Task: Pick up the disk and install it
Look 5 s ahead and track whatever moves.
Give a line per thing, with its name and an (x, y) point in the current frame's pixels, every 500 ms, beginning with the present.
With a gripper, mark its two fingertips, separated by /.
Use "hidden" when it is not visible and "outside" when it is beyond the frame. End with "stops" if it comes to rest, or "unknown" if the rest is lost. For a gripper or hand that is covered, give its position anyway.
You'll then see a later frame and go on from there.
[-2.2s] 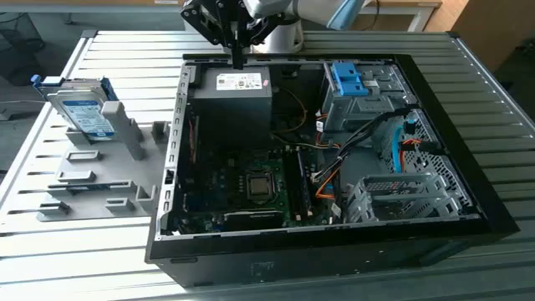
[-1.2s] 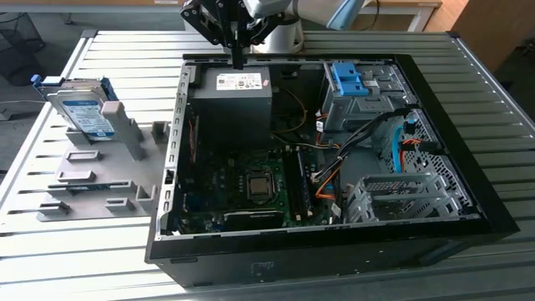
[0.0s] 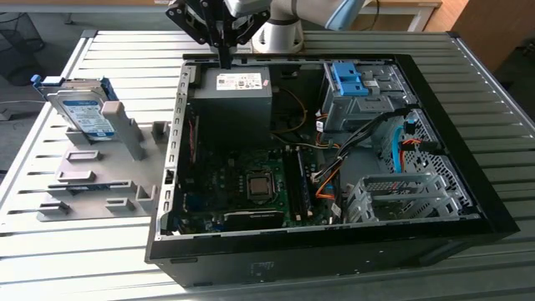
black two-finger gripper: (226, 69)/(227, 65) (222, 69)/(222, 65) (217, 69)/(218, 65) (212, 69)/(214, 65) (208, 69)/(209, 65) (203, 69)/(204, 65) (198, 69)/(200, 65) (194, 69)/(195, 65) (188, 69)/(190, 65) (183, 68)/(184, 65) (177, 68)/(178, 65)

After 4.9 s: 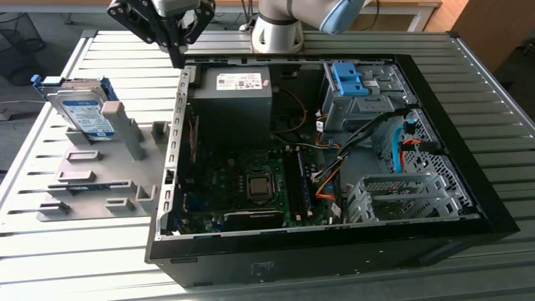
black two-finger gripper: (178, 68)/(180, 65) (172, 68)/(174, 65) (166, 68)/(168, 64) (159, 67)/(161, 64) (152, 67)/(154, 63) (145, 66)/(146, 63) (133, 64)/(135, 61) (121, 62)/(123, 60) (110, 61)/(113, 59) (99, 60)/(102, 58) (87, 59)/(91, 56)

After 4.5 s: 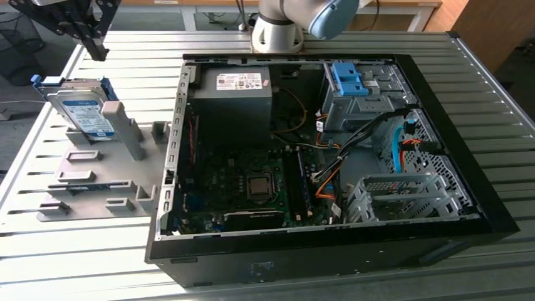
black two-finger gripper: (99, 60)/(102, 58) (87, 59)/(91, 56) (76, 57)/(79, 55) (64, 56)/(68, 53) (53, 54)/(56, 51) (44, 52)/(47, 50) (36, 52)/(39, 49) (33, 52)/(38, 49) stops

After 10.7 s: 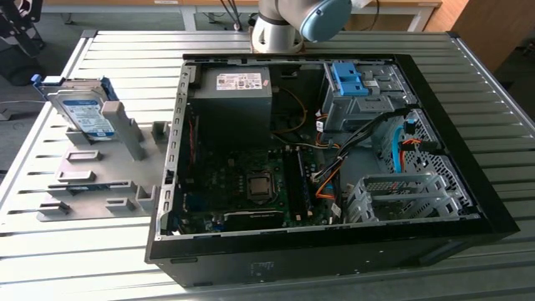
black two-finger gripper: (34, 56)/(43, 46) (35, 57)/(43, 47) (35, 57)/(43, 47) (36, 58)/(43, 47) (36, 59)/(43, 47) (37, 61)/(43, 48) (35, 65)/(45, 51) (35, 69)/(47, 54) (35, 72)/(49, 56) stops

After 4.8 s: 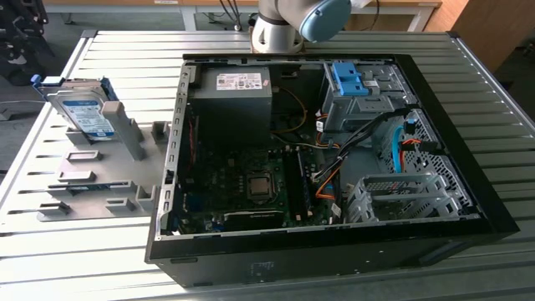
black two-finger gripper: (36, 75)/(52, 59) (36, 75)/(52, 59) (36, 75)/(52, 59) (37, 77)/(53, 61) (39, 79)/(55, 64) (41, 82)/(56, 68) (43, 85)/(58, 71) (44, 87)/(59, 73) stops

